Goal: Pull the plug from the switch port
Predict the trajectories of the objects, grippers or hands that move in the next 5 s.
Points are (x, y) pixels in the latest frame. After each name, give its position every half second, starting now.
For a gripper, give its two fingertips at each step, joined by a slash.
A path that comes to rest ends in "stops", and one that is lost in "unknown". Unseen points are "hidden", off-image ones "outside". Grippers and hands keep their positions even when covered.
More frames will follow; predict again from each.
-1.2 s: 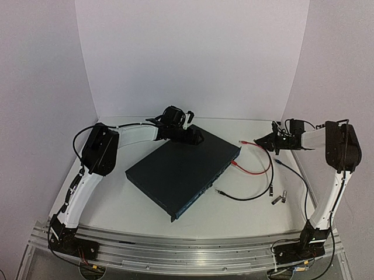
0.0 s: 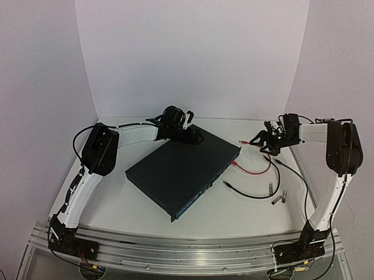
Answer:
red network cable: (256, 160) (256, 160) (256, 160) (256, 160) (256, 160) (256, 159) (256, 159) (258, 161) (263, 163) (269, 169) (275, 174)
black network cable: (260, 183) (260, 183) (260, 183) (260, 183) (260, 183) (260, 183) (260, 183) (261, 183) (264, 184) (269, 185) (273, 187)
robot's left gripper: (185, 138)/(201, 140) (185, 138)/(201, 140) (185, 138)/(201, 139) (185, 138)/(201, 140) (185, 138)/(201, 140) (185, 138)/(201, 140) (185, 138)/(201, 140) (185, 138)/(201, 139) (185, 138)/(201, 138) (185, 137)/(200, 137) (148, 132)/(169, 131)
robot's right gripper: (250, 143)/(259, 150) (237, 152)/(240, 159) (233, 160)/(235, 166) (232, 161)/(233, 166) (231, 161)/(233, 165) (231, 161)/(232, 165) (231, 162)/(231, 162) (236, 166)/(236, 166) (243, 155)/(243, 155) (252, 165)/(257, 169) (258, 141)/(270, 150)

